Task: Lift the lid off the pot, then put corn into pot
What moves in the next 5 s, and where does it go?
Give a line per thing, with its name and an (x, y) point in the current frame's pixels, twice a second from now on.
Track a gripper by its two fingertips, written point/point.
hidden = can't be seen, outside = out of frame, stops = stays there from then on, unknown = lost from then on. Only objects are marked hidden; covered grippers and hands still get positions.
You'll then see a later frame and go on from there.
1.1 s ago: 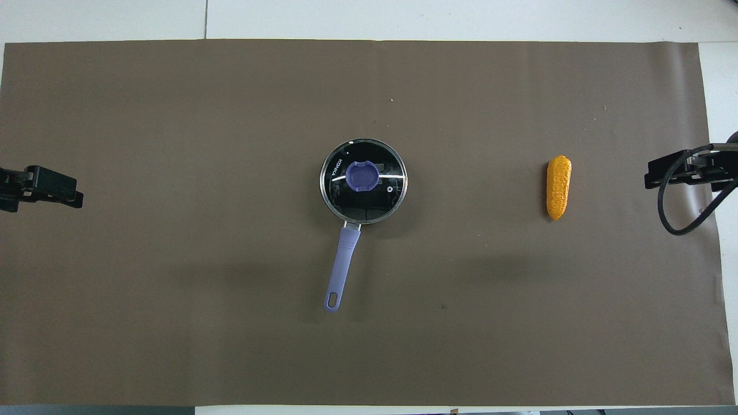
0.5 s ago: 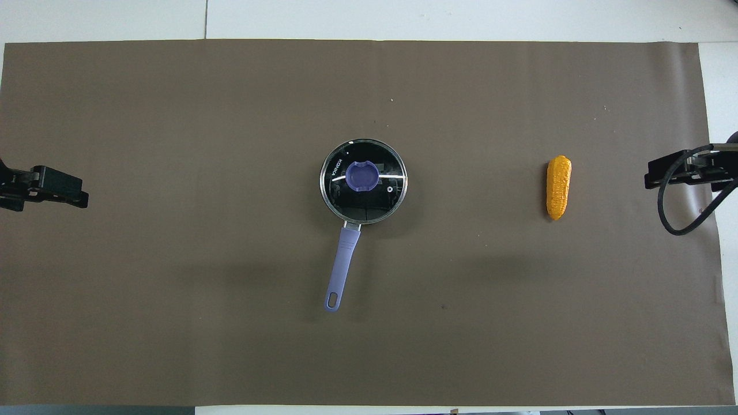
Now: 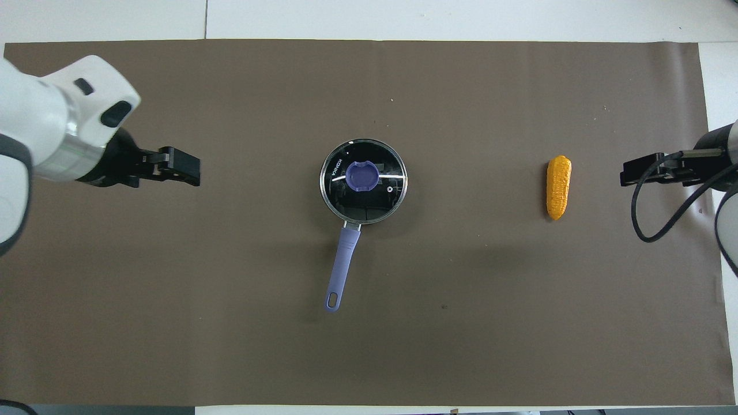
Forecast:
glass lid with purple knob: (363, 181) (363, 181) (363, 181) (363, 181) (363, 181) (363, 181) (363, 181) (363, 181) (356, 181) (282, 166) (150, 155)
yellow corn cob: (558, 187) (558, 187) (558, 187) (562, 184) (563, 179) (550, 173) (547, 174) (546, 173) (542, 169) (492, 167) (396, 175)
robot's left gripper: (189, 178)/(132, 180) (346, 159)/(297, 160) (377, 166)/(330, 166) (379, 164)/(332, 163) (378, 166)/(333, 164) (384, 170)/(339, 167) (384, 170)/(339, 168) (377, 171)/(346, 169) (375, 173)/(343, 171) (307, 144)/(272, 147) (126, 133)/(93, 138)
robot's right gripper: (684, 179)/(626, 180) (591, 188)/(546, 190) (575, 199)/(538, 198) (561, 199)/(545, 198) (580, 186)/(561, 186) (561, 184)/(540, 185) (556, 184)/(535, 186) (555, 184)/(535, 185) (554, 180)/(534, 182) (503, 178)/(482, 178) (386, 187)/(366, 187)

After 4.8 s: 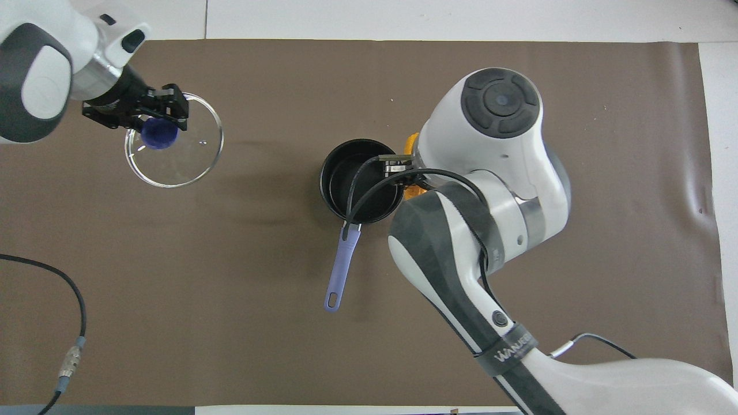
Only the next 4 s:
glass lid with purple knob: (174, 141) (107, 182) (117, 198) stops
yellow corn cob: (416, 169) (359, 185) stops
robot's left gripper: (179, 125)/(145, 130) (108, 170)/(78, 175) (121, 188)/(92, 192) (123, 190)/(96, 192) (123, 190)/(96, 190) (119, 179)/(78, 176) (104, 165)/(50, 167) (74, 211)/(13, 213) (86, 200)/(22, 198)
robot's right gripper: (425, 186)/(404, 185) (365, 190)/(347, 189) (372, 192)/(346, 190) (431, 155)/(384, 152) (637, 147)/(578, 147) (706, 178)/(644, 182) (717, 177)/(656, 182) stops

